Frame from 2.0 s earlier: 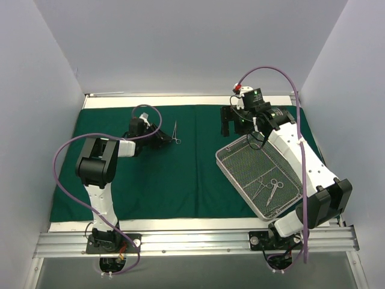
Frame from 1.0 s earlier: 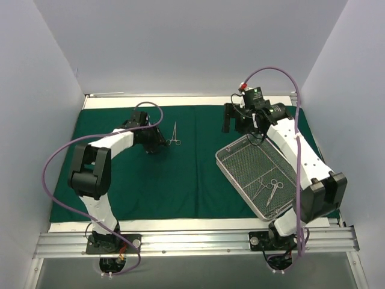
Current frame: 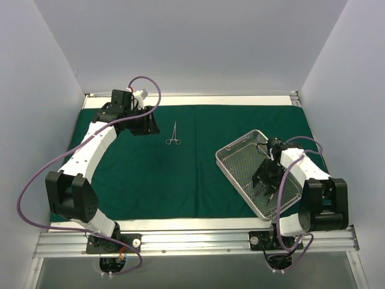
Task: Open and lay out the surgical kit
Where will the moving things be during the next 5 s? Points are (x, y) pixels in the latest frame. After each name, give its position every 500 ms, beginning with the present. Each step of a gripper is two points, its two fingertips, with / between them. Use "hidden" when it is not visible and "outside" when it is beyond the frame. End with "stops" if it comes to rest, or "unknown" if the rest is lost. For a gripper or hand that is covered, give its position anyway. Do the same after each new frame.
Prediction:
steel ring-handled forceps: (260, 188) (261, 183) (257, 170) (233, 135) (197, 171) (212, 185) (214, 198) (214, 199) (209, 191) (191, 159) (169, 126)
robot's left gripper: (151, 133)/(159, 132) (150, 132)/(158, 131) (150, 129)/(158, 128) (166, 124)/(172, 122) (169, 141)/(173, 137) (180, 161)/(183, 157) (193, 182)/(197, 180) (200, 190)/(203, 189) (202, 189)/(202, 189) (175, 150)/(175, 150) (159, 126)/(159, 126)
robot's right gripper: (255, 187)/(265, 194) (256, 194)/(259, 196) (264, 162)/(267, 163) (225, 133)/(228, 132) (202, 172)/(203, 168) (219, 188)/(219, 184) (219, 197)/(218, 193) (219, 199)/(218, 195) (219, 199)/(218, 194) (217, 165)/(230, 146) (215, 145)/(234, 132)

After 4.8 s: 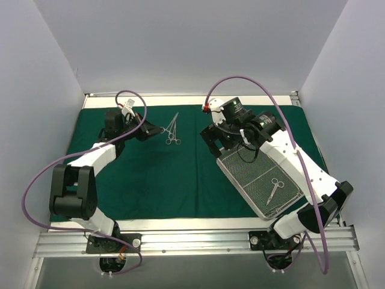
steel ring-handled forceps: (170, 125) (165, 127) (161, 131) (160, 133) stops
robot's left gripper: (162, 130)/(162, 130) (158, 131)/(158, 131) (155, 134)/(155, 134) (154, 136)/(154, 136) (154, 137)/(154, 137) (154, 142)/(155, 141) (153, 143)/(156, 140) (152, 145)/(156, 140) (148, 151)/(153, 146) (142, 143)/(149, 140) (139, 138)/(146, 136)
robot's right gripper: (212, 151)/(229, 136) (221, 144)/(241, 132) (224, 143)/(244, 132) (224, 143)/(243, 133) (225, 143)/(244, 133) (225, 143)/(244, 133) (224, 145)/(243, 135) (224, 145)/(242, 135) (218, 143)/(237, 135) (249, 144)/(264, 149) (274, 181)/(285, 190)

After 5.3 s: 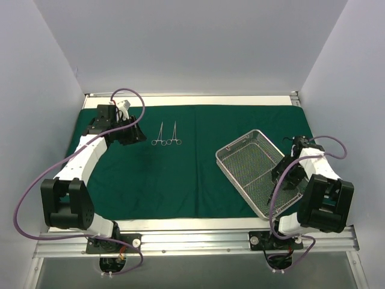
steel surgical scissors: (274, 191) (274, 191) (273, 191) (272, 190) (271, 188) (271, 188) (271, 188) (270, 188) (265, 173) (239, 149) (216, 155)
robot's left gripper: (139, 140)/(146, 138) (139, 141)/(145, 139) (137, 141)/(143, 139) (137, 140)/(143, 138) (138, 140)/(144, 138) (138, 140)/(144, 138) (138, 140)/(144, 138) (138, 140)/(144, 138) (139, 139)/(144, 137) (153, 136)/(158, 135) (175, 145)/(178, 143)
robot's right gripper: (274, 181)/(284, 189) (274, 179)/(284, 187) (271, 178)/(283, 187) (272, 178)/(281, 184) (261, 151)/(270, 154) (269, 179)/(274, 182) (273, 180)/(278, 183) (273, 183)/(274, 184) (266, 158)/(268, 158) (238, 140)/(240, 140) (193, 159)/(194, 158)

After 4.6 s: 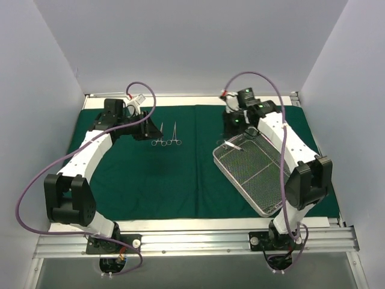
steel surgical scissors: (229, 144) (213, 157) (204, 166) (204, 167) (203, 168) (202, 169) (202, 170) (204, 171) (201, 169) (193, 161) (159, 137)
robot's left gripper: (159, 136)/(163, 135) (178, 149)/(180, 147) (187, 163)/(189, 160) (190, 164)/(192, 162) (192, 163)/(192, 162) (191, 165)/(193, 163) (191, 166)/(192, 164) (191, 167)/(192, 164) (191, 166)/(191, 166) (183, 159)/(183, 159) (149, 140)/(149, 140)
robot's right gripper: (224, 136)/(226, 136) (191, 163)/(192, 161) (196, 164)/(196, 162) (196, 165)/(197, 163) (194, 165)/(194, 163) (193, 167)/(194, 165) (194, 167)/(195, 165) (195, 166)/(196, 164) (193, 164)/(194, 163) (192, 161)/(199, 152) (215, 122)/(229, 117)

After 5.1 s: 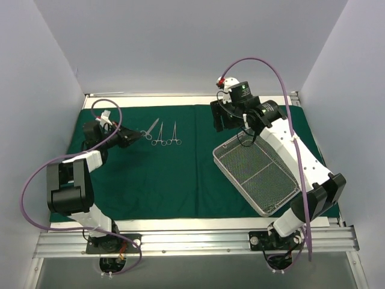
steel surgical scissors: (150, 130) (142, 122) (143, 131) (145, 136) stops
robot's left gripper: (143, 134)/(143, 134) (137, 128)/(137, 128) (139, 138)/(139, 138) (143, 143)/(143, 143) (142, 146)/(142, 146) (142, 145)/(142, 144) (141, 146)/(143, 140) (139, 152)/(142, 141) (135, 149)/(144, 143) (139, 144)/(149, 142) (140, 140)/(149, 138)
robot's right gripper: (215, 125)/(230, 120) (222, 135)/(236, 130) (223, 136)/(237, 132) (222, 137)/(237, 133) (222, 137)/(236, 133) (221, 137)/(235, 133) (221, 138)/(235, 134) (223, 136)/(237, 133) (272, 162)/(281, 170) (281, 176)/(288, 183) (278, 178)/(286, 186)

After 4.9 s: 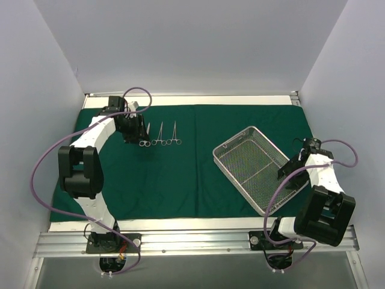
wire mesh tray: (259, 171) (259, 171) (259, 171) (259, 171) (259, 171) (259, 171) (259, 171) (259, 171) (259, 162) (257, 153) (255, 150)
robot's right gripper: (279, 179)/(287, 187) (265, 184)/(272, 190) (271, 195)/(277, 200) (261, 201)/(268, 206) (259, 204)/(265, 208) (283, 162)/(296, 173) (289, 190)/(303, 204) (293, 194)/(298, 198) (295, 173)/(300, 178) (294, 166)/(299, 170) (289, 165)/(293, 169)

